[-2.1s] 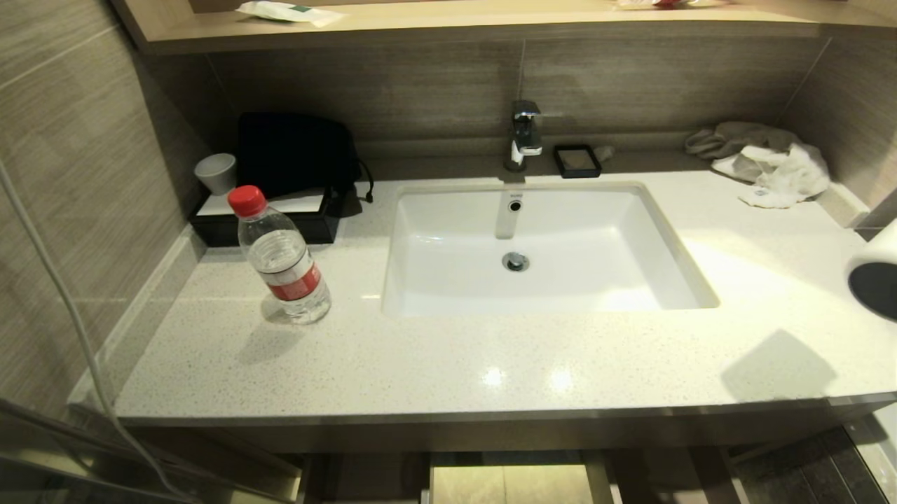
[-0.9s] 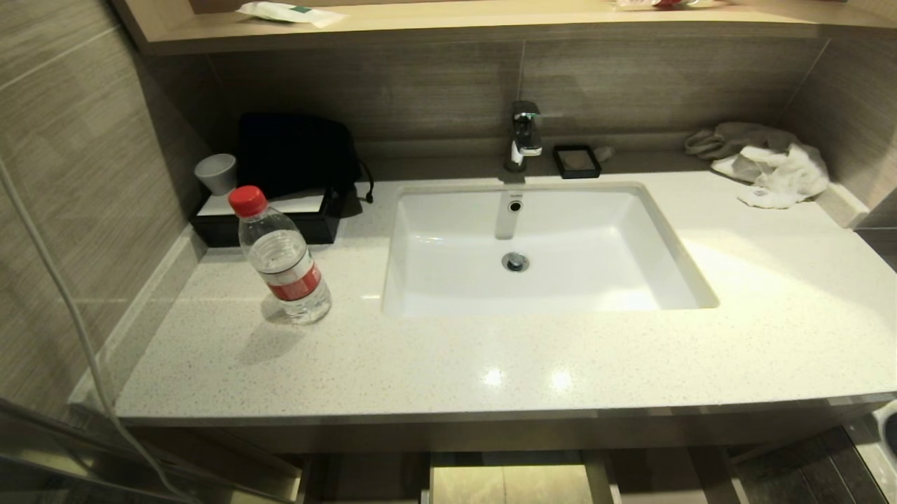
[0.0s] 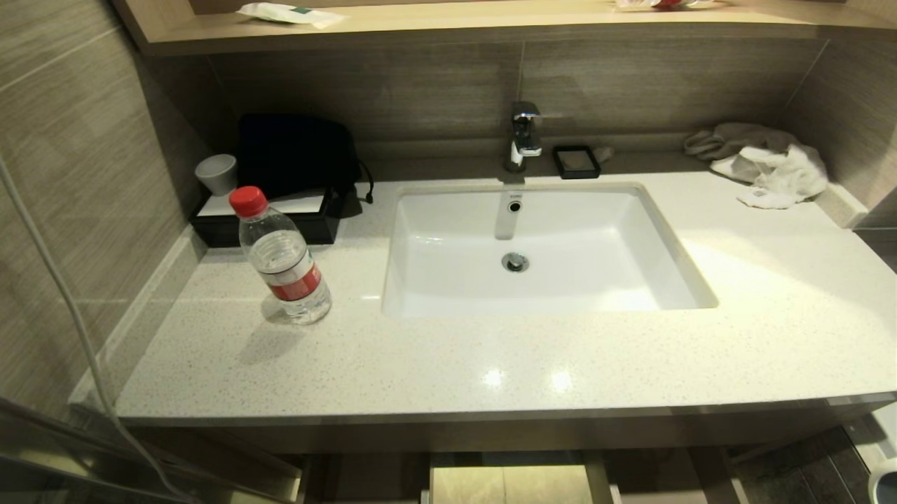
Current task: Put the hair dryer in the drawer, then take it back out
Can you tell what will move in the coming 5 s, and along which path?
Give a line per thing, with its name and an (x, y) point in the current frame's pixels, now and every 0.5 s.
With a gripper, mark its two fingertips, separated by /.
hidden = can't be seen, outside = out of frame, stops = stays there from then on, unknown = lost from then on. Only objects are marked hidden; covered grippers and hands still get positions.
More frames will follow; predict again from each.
wooden vanity drawer: (521, 479) (521, 479) (521, 479) (521, 479) (521, 479) (524, 476) (525, 474) (526, 472) (527, 466) (525, 449) (525, 437)

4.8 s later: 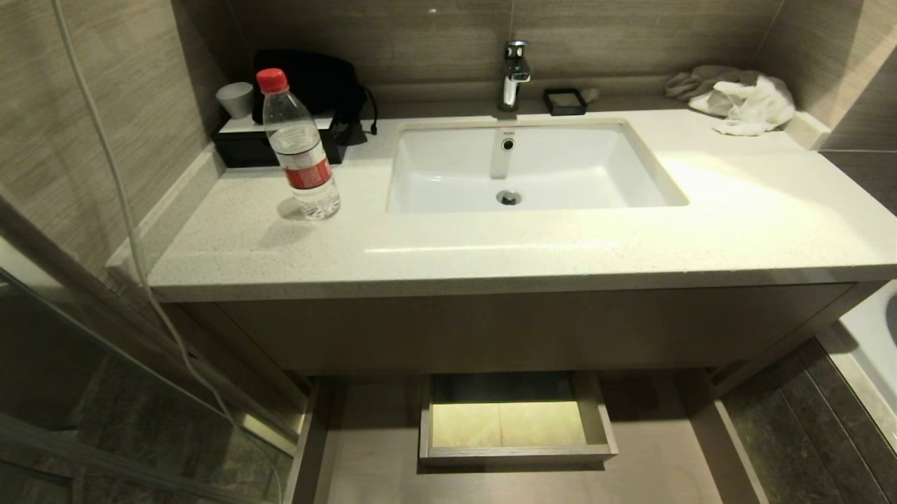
white hair dryer: hidden hidden hidden hidden hidden hidden hidden hidden hidden (806, 338) (795, 362)
wooden vanity drawer: (524, 440) (526, 433) (527, 426) (531, 419) (535, 411) stops
robot's right gripper: outside outside outside outside outside outside outside outside (877, 363)/outside (761, 305)/(781, 296) (745, 328)/(761, 318)

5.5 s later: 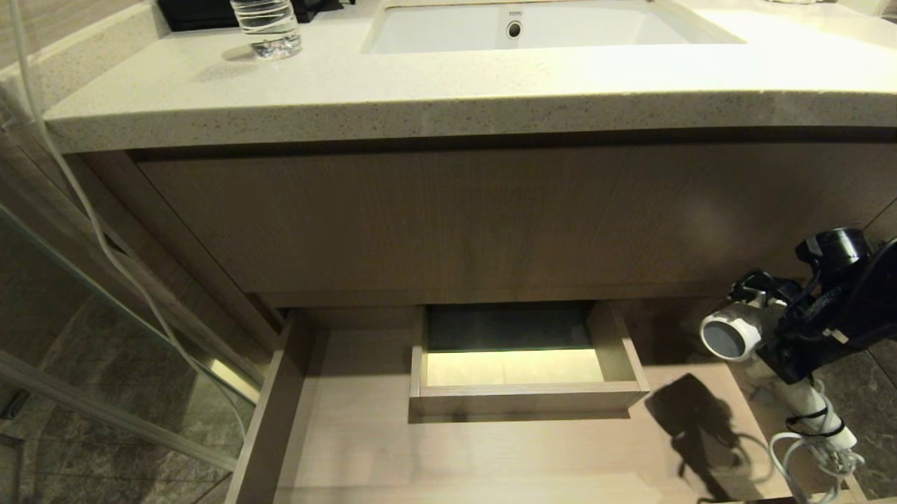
white hair dryer: (782, 388) (770, 398) (758, 409) (745, 412) (729, 393) (717, 404) (701, 413) stops
robot's right gripper: (744, 360)/(759, 348) (734, 372)/(749, 361) (725, 387)/(739, 376) (711, 386)/(725, 376) (701, 359)/(715, 350) (697, 378)/(710, 369) (689, 388)/(716, 369) (705, 363)/(722, 351) (801, 304)/(802, 303) outside outside

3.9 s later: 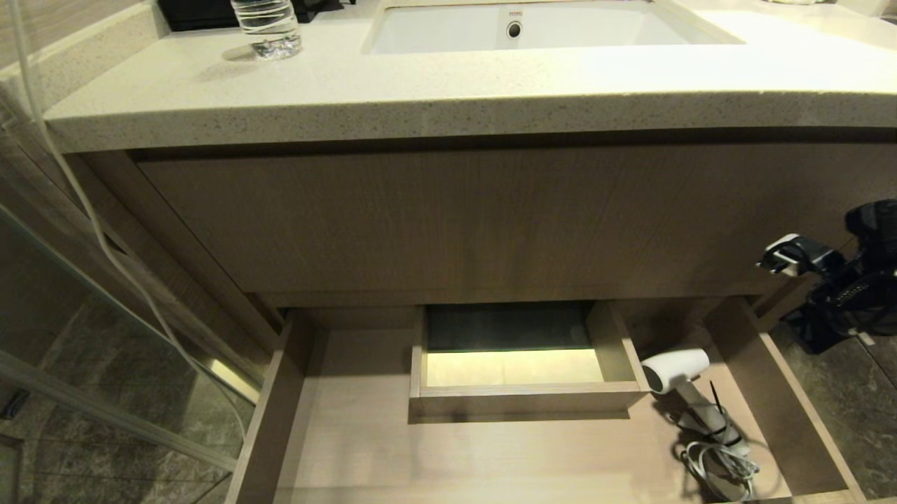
white hair dryer: (701, 413) (701, 413) (701, 413) (701, 413) (701, 413) (701, 413) (701, 413) (700, 410) (695, 396) (677, 359) (668, 336)
wooden vanity drawer: (535, 407) (535, 407) (535, 407) (535, 407) (535, 407) (535, 407) (535, 407) (535, 406) (534, 402) (526, 383) (522, 365)
robot's right gripper: (780, 310)/(781, 309) outside outside outside outside outside outside outside (882, 496)/(884, 495) (851, 427)/(853, 427) (839, 364)/(841, 364)

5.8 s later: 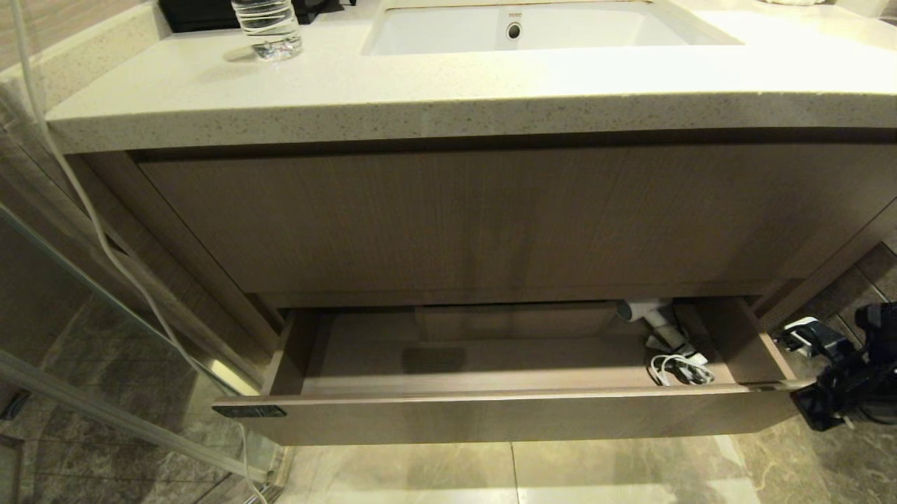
white hair dryer: (667, 336) (658, 317) (649, 302) hidden hidden hidden hidden hidden hidden hidden hidden
wooden vanity drawer: (523, 365) (520, 349) (519, 338) (519, 333) (519, 330) stops
robot's right gripper: (800, 385)/(802, 384) (778, 357)/(779, 356) (781, 301)/(782, 300) (771, 319)/(772, 318) (758, 313)/(760, 312) (757, 288)/(758, 288) (765, 320)/(766, 320) (848, 343)/(850, 341) (835, 379)/(837, 377) (715, 386)/(715, 384) (650, 387)/(650, 385)

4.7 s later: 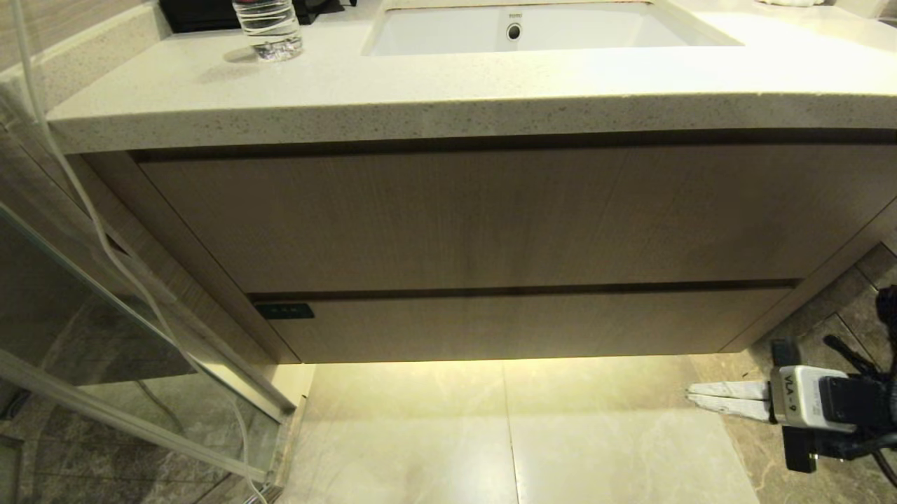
robot's right gripper: (685, 383)/(685, 381) (636, 373)/(636, 371) (619, 347)/(618, 345) (619, 359)/(618, 357) (601, 338)/(601, 336) (594, 346)/(592, 327) (573, 353)/(571, 303) (565, 352)/(565, 294) (558, 353)/(559, 293) (553, 347)/(555, 288) (547, 342)/(552, 286)

